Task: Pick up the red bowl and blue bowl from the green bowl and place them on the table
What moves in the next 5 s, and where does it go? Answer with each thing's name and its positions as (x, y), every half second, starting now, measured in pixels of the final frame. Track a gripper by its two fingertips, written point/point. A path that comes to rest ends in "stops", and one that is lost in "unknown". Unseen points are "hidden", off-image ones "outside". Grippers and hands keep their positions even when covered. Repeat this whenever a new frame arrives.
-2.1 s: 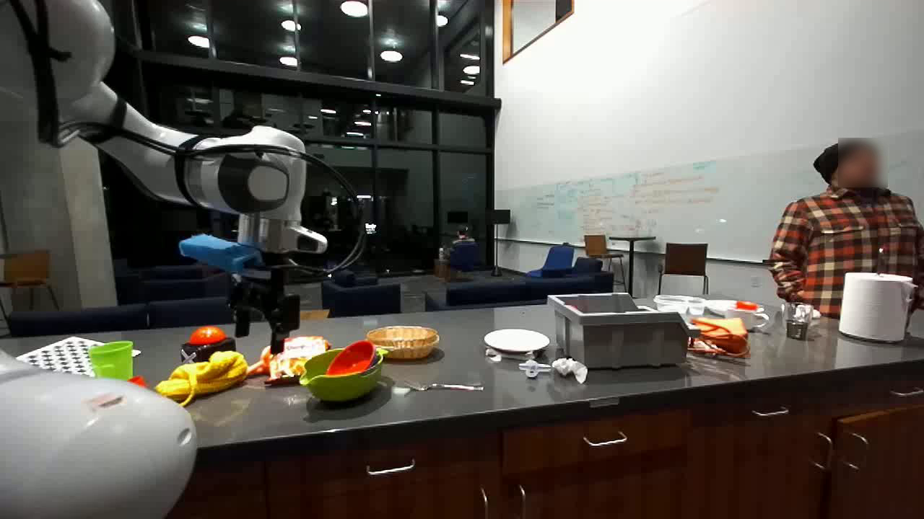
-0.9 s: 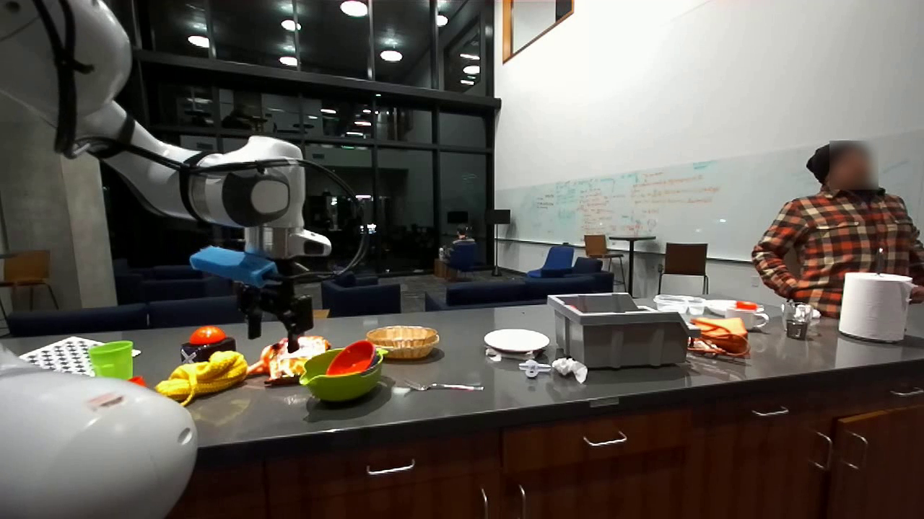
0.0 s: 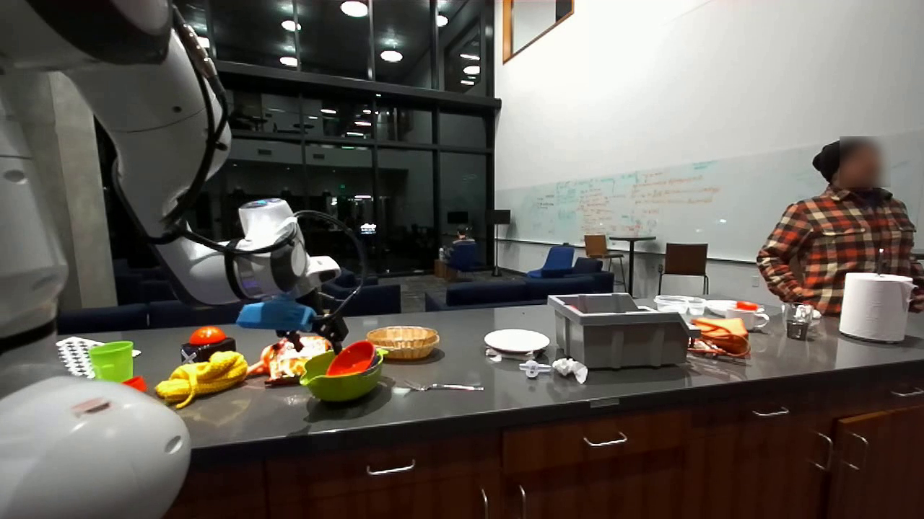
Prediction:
gripper: (339, 352)/(303, 349) (345, 343)/(310, 343) (356, 333)/(322, 336) (369, 328)/(335, 332) (351, 345)/(317, 346) (364, 335)/(331, 339) (381, 334)/(349, 338) (389, 343)/(356, 347) (391, 344)/(358, 349) (384, 351)/(365, 354) (377, 354)/(374, 355)

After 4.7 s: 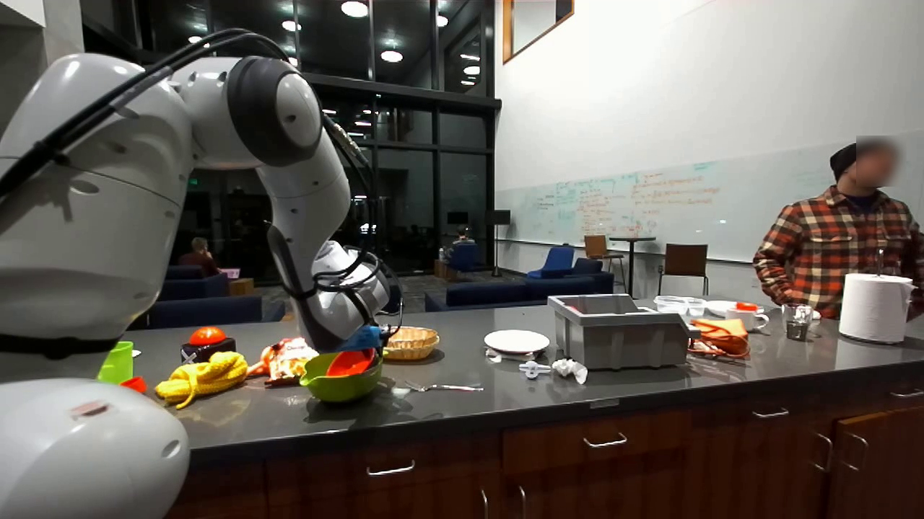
red bowl: (352, 363) (347, 365) (347, 365) (348, 365) (345, 357) (347, 346) (354, 338) (368, 327) (384, 318) (401, 313) (425, 316)
blue-purple bowl: (357, 368) (351, 369) (351, 369) (352, 369) (349, 362) (351, 351) (359, 343) (371, 334) (387, 325) (404, 319) (428, 322)
gripper: (382, 352)/(369, 354) (376, 355)/(374, 355) (376, 355)/(374, 355) (377, 354)/(375, 355) (371, 347)/(369, 348) (375, 331)/(372, 332) (384, 327)/(382, 328) (398, 324)/(395, 324) (409, 317)/(407, 316) (430, 317)/(428, 316) (453, 320)/(451, 319)

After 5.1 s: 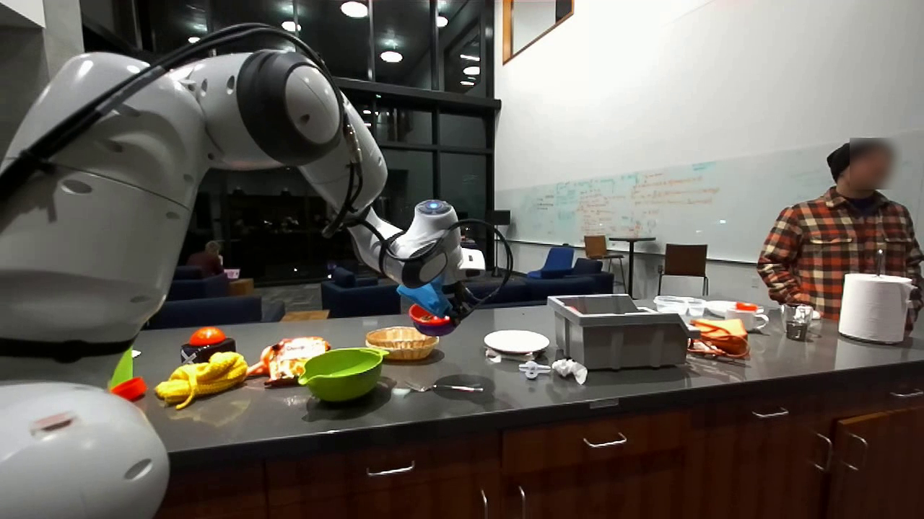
red bowl: (432, 317) (442, 335) (452, 350) (451, 354) (451, 359) stops
blue-purple bowl: (435, 323) (444, 341) (453, 356) (453, 361) (452, 365) stops
gripper: (457, 323)/(455, 322) (465, 341)/(463, 340) (474, 356)/(472, 355) (476, 368)/(474, 366) (476, 367)/(474, 366) (471, 364)/(469, 363) (469, 364)/(467, 362) (467, 368)/(466, 366) (470, 372)/(465, 367) (476, 371)/(461, 356) (467, 348)/(447, 330)

